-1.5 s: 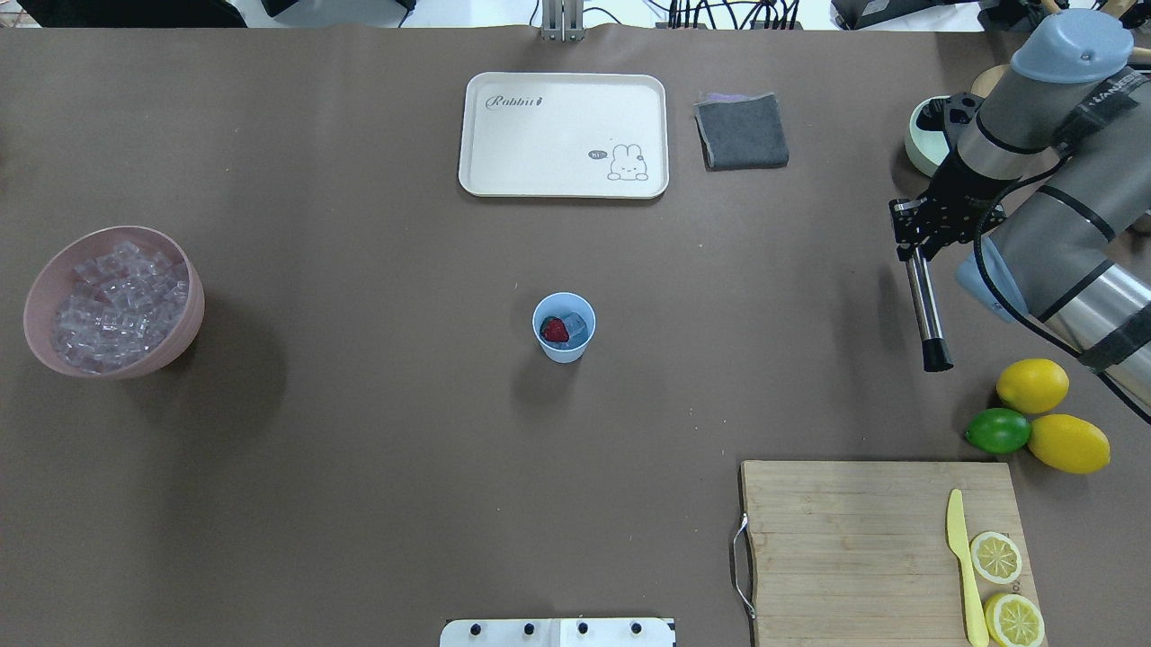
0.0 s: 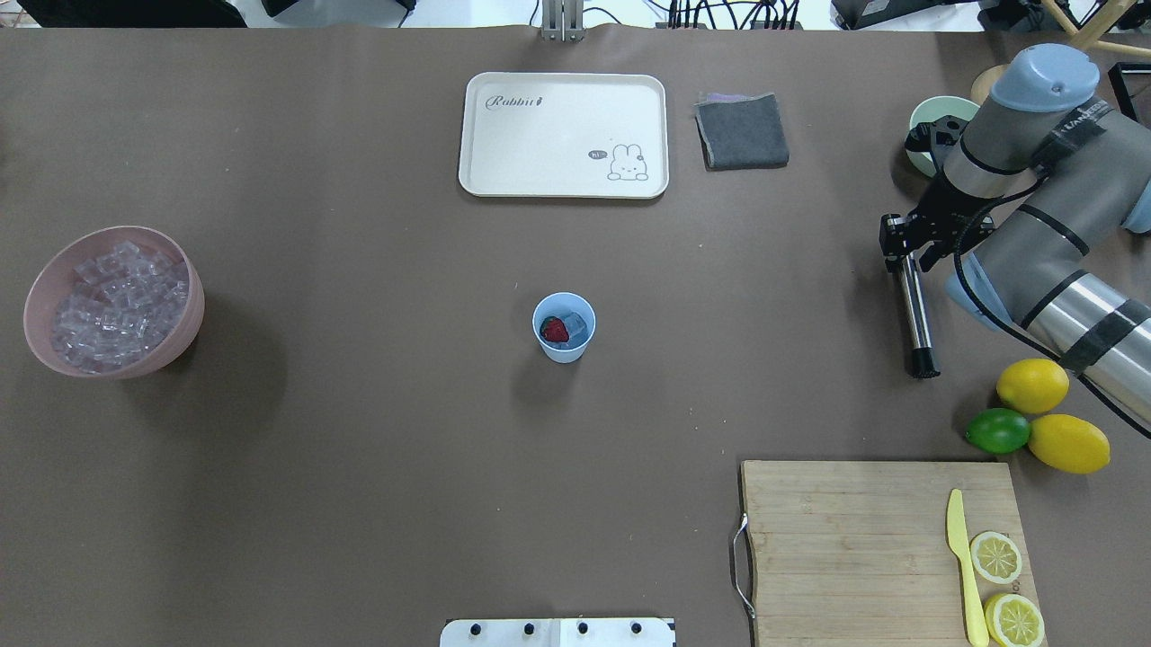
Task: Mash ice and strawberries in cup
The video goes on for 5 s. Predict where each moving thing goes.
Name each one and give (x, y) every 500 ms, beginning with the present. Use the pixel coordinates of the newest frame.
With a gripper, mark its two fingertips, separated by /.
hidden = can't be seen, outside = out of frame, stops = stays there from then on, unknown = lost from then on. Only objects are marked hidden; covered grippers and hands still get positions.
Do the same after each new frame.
robot's right gripper: (888, 277)/(908, 277) (870, 268)/(927, 267) (870, 243)/(931, 243) (910, 187)/(971, 193) (1043, 184)/(1104, 188) outside outside outside stops

